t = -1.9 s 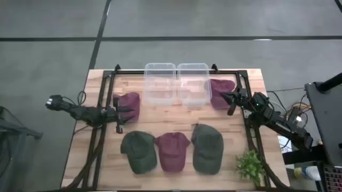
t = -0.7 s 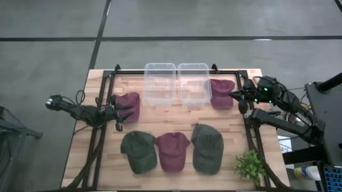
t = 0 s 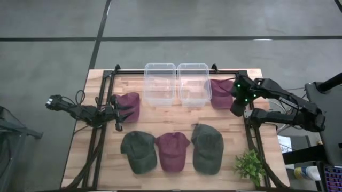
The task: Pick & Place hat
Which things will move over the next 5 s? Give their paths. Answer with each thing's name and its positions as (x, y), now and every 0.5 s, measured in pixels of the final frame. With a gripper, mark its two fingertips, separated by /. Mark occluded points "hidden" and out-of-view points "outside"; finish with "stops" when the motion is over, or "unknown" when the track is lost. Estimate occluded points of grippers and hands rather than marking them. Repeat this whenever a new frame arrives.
robot's right gripper: (232, 107)/(232, 107) (231, 107)/(231, 107) (231, 108)/(233, 105) (231, 107)/(234, 102) (225, 107)/(229, 101) (226, 109)/(228, 102) (227, 114)/(229, 107) (226, 117)/(228, 110) (223, 118)/(225, 111) (224, 118)/(226, 111) (223, 113)/(226, 107)

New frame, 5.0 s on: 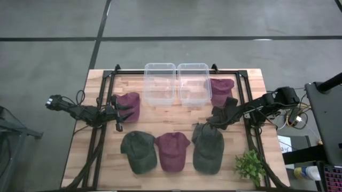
robot's right gripper: (223, 113)/(226, 107) (223, 113)/(226, 106) (224, 110)/(227, 105) (225, 107)/(226, 106) (226, 105)/(226, 105) (227, 109)/(227, 109) (226, 110)/(228, 106) (226, 113)/(228, 107) (225, 111)/(227, 106) (219, 110)/(221, 105) (217, 112)/(219, 106)

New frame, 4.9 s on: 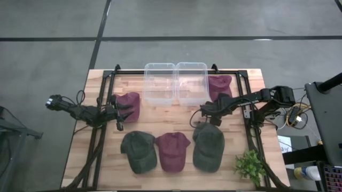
robot's right gripper: (216, 112)/(218, 106) (221, 113)/(224, 107) (220, 108)/(224, 103) (219, 107)/(223, 102) (221, 110)/(224, 105) (218, 109)/(221, 103) (219, 108)/(222, 103) (220, 109)/(223, 103) (223, 105)/(225, 100) (227, 104)/(229, 98) (222, 97)/(224, 92)

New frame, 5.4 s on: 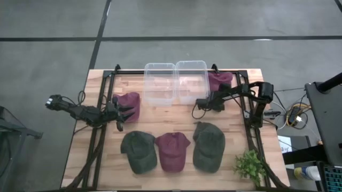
maroon cap: (219, 85) (214, 87) (209, 90) (207, 85) (206, 75) (192, 77) (180, 81) (183, 81) (184, 79) (183, 83) (182, 86)
clear plastic bin: (192, 82) (188, 83) (184, 85) stops
clear plastic bin: (160, 84) (155, 84) (151, 83) (148, 83) stops
robot's right gripper: (223, 93)/(224, 91) (233, 93)/(233, 93) (225, 92)/(225, 92) (222, 84)/(222, 84) (226, 74)/(226, 74) (214, 77)/(214, 77) (195, 78)/(195, 78) (200, 79)/(200, 79) (203, 80)/(203, 80) (195, 82)/(195, 82) (193, 81)/(193, 80)

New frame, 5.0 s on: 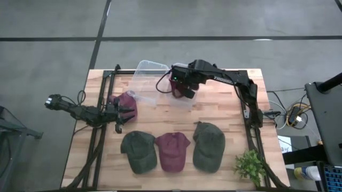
robot's right gripper: (193, 81)/(193, 80) (195, 79)/(195, 79) (196, 78)/(196, 78) (196, 79)/(197, 75) (195, 80)/(196, 76) (193, 94)/(193, 92) (190, 115)/(191, 113) (188, 129)/(188, 127) (185, 142)/(185, 140) (183, 146)/(181, 140) (184, 147)/(180, 142)

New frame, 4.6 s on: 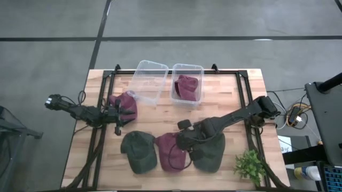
maroon cap: (172, 151) (172, 151) (172, 151) (172, 151) (171, 151) (170, 147) (169, 143) (170, 118) (180, 100) (184, 94) (185, 87)
robot's right gripper: (184, 146)/(181, 140) (184, 147)/(180, 142) (183, 145)/(178, 140) (184, 145)/(178, 141) (184, 147)/(179, 143) (183, 144)/(182, 144) (180, 138)/(180, 137) (181, 110)/(181, 110) (196, 93)/(196, 93) (198, 90)/(198, 90) (199, 79)/(199, 79)

